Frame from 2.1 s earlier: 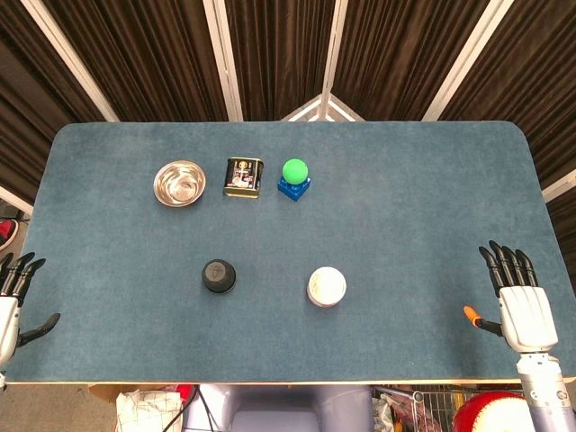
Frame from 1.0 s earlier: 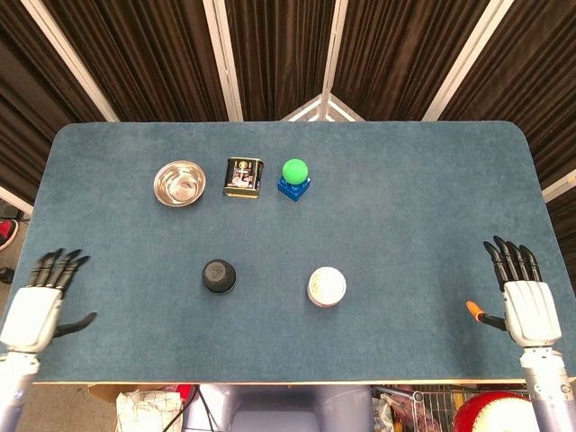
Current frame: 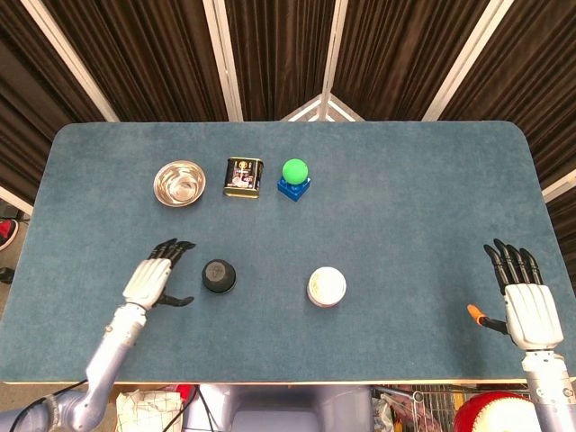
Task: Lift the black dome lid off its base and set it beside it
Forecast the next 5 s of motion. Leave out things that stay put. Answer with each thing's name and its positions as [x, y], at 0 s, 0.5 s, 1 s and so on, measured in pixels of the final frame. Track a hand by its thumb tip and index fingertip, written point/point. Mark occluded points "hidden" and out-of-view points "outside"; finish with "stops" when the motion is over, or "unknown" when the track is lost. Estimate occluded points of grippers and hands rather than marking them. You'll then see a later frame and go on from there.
black dome lid: [219, 275] [219, 275] [219, 275] [220, 278] [220, 278] [219, 275] [208, 257] [216, 262] [239, 288] [220, 274] [200, 252]
black round base with dice: [220, 278] [220, 278] [220, 278] [221, 279] [221, 280] [220, 277] hidden hidden [245, 290] [224, 275] [202, 253]
left robot hand: [193, 299]/[195, 245] [210, 300]/[214, 247] [219, 300]/[224, 252] [223, 299]/[228, 258] [223, 299]/[228, 261] [223, 295]/[228, 258] [212, 277]/[222, 244] [221, 284]/[231, 249] [245, 313]/[251, 272] [222, 296]/[233, 258] [200, 273]/[214, 236]

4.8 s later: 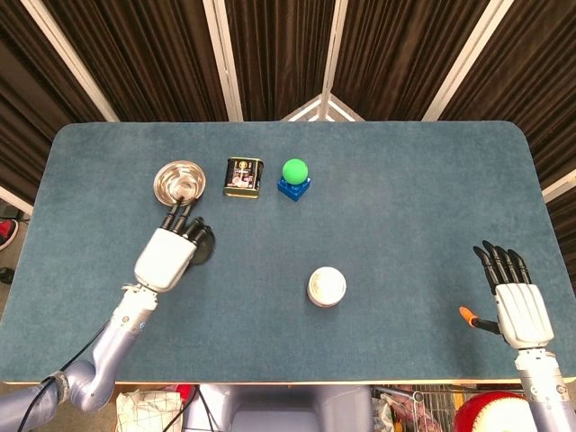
black dome lid: [194, 246] [209, 261] [214, 260] [210, 265] [210, 276] [208, 269] [213, 271] [221, 273] [224, 274] stops
black round base with dice: [196, 247] [211, 263] [220, 262] [213, 266] [215, 277] [210, 270] [214, 272] [222, 275] stops
left robot hand: [193, 265]/[210, 230] [211, 285]/[221, 245] [223, 285]/[229, 244] [213, 287]/[223, 247] [215, 300]/[223, 258] [212, 290]/[217, 252] [216, 291]/[221, 253] [223, 293]/[230, 251] [222, 296]/[232, 247] [219, 294]/[230, 244] [224, 289]/[234, 247]

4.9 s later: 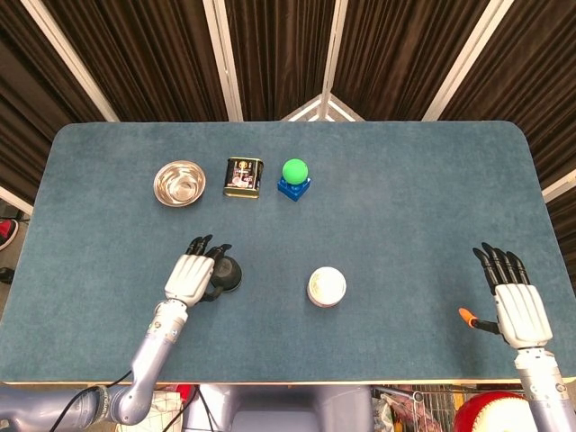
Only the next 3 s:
black dome lid: [225, 273] [237, 275] [251, 275] [266, 267] [271, 259] stops
left robot hand: [221, 289]/[231, 246] [232, 292]/[244, 250] [246, 292]/[258, 252] [261, 291]/[271, 249] [248, 293]/[254, 244] [179, 295]/[181, 240] [66, 301]/[37, 251]

